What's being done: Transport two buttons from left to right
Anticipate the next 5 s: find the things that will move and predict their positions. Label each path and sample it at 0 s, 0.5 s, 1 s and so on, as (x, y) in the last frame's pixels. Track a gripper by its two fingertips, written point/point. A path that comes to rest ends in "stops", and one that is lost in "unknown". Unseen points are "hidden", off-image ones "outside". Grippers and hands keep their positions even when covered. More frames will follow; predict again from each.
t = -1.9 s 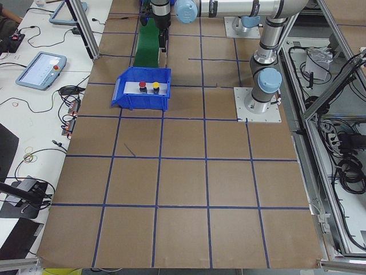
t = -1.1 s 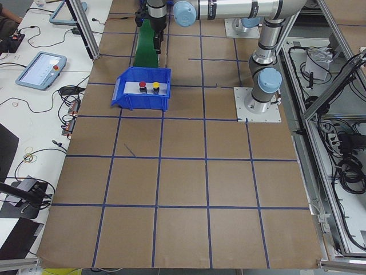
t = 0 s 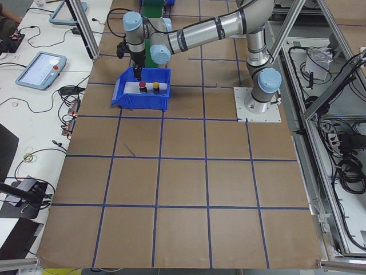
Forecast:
red push button: (143, 87) (143, 87) (143, 87) (143, 87) (143, 87) (143, 87) (142, 70) (142, 52) (144, 43) (145, 47) (145, 52)
robot's left gripper: (140, 80)/(143, 68) (139, 86)/(142, 74) (139, 89)/(142, 78) (139, 91)/(141, 80) (142, 91)/(143, 81) (141, 88)/(142, 82) (137, 79)/(138, 74) (141, 51)/(141, 45) (144, 38)/(143, 32) (145, 46)/(144, 41) (145, 51)/(144, 46)

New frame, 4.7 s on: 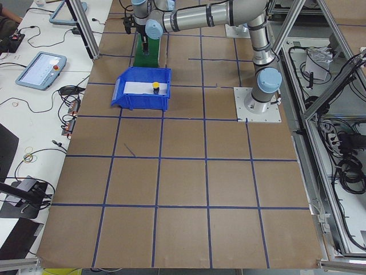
red push button: (146, 50) (145, 53) (144, 56) (143, 57) (143, 56) (143, 54) (143, 53) (144, 51) (144, 50) (144, 48) (144, 46)
robot's left gripper: (145, 49)/(144, 44) (145, 52)/(144, 47) (144, 54)/(143, 49) (142, 56)/(142, 51) (142, 56)/(141, 48) (140, 54)/(138, 43) (134, 67)/(134, 54) (143, 80)/(143, 68) (150, 87)/(150, 75) (156, 91)/(156, 80) (158, 93)/(158, 82)

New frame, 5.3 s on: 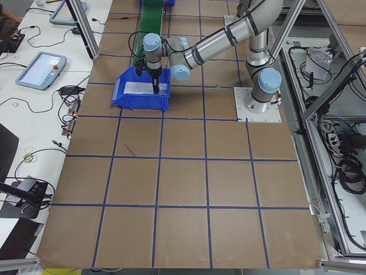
yellow push button: (156, 88) (153, 82) (150, 77) (147, 71) (147, 65) (146, 58) (144, 55) stops
robot's left gripper: (157, 93)/(156, 83) (154, 91)/(154, 85) (150, 87)/(150, 82) (145, 70)/(145, 65) (144, 57)/(144, 52) (145, 55)/(144, 50) (142, 57)/(142, 52) (139, 57)/(139, 52) (139, 58)/(139, 53) (139, 58)/(139, 53) (140, 59)/(138, 49)

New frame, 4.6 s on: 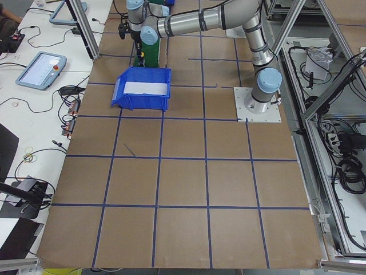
yellow push button: (141, 58) (142, 55) (144, 52) (145, 49) (145, 48) (145, 46) (145, 45) (145, 44) (145, 42) stops
robot's left gripper: (139, 58)/(139, 53) (140, 59)/(138, 49) (139, 55)/(138, 45) (144, 55)/(143, 45) (153, 57)/(152, 46) (160, 56)/(157, 45) (160, 56)/(157, 44) (160, 56)/(157, 44) (160, 58)/(158, 46) (160, 62)/(158, 50) (160, 63)/(158, 51)

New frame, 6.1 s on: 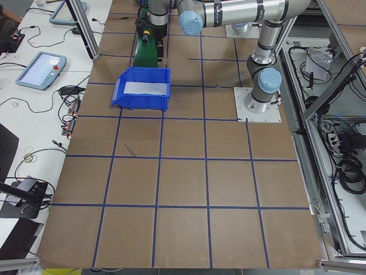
yellow push button: (146, 37) (146, 35) (146, 34) (146, 33) (146, 32) (146, 31) (146, 30) (146, 28) (146, 27) (146, 26) hidden
robot's right gripper: outside (155, 3)/(143, 1) (155, 5)/(144, 3) (156, 6)/(144, 4) (156, 6)/(144, 4) (155, 7)/(143, 6) (154, 9)/(142, 8) (154, 10)/(142, 8) (154, 10)/(142, 8) (154, 10)/(143, 9) (151, 9)/(146, 8)

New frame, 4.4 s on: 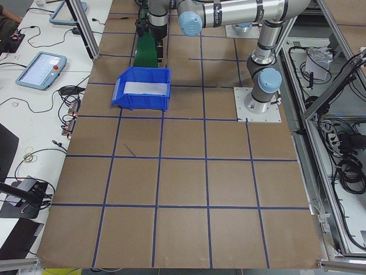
robot's right gripper: (154, 10)/(143, 9) (152, 9)/(146, 8) (148, 3)/(143, 2) outside outside outside outside outside outside outside outside

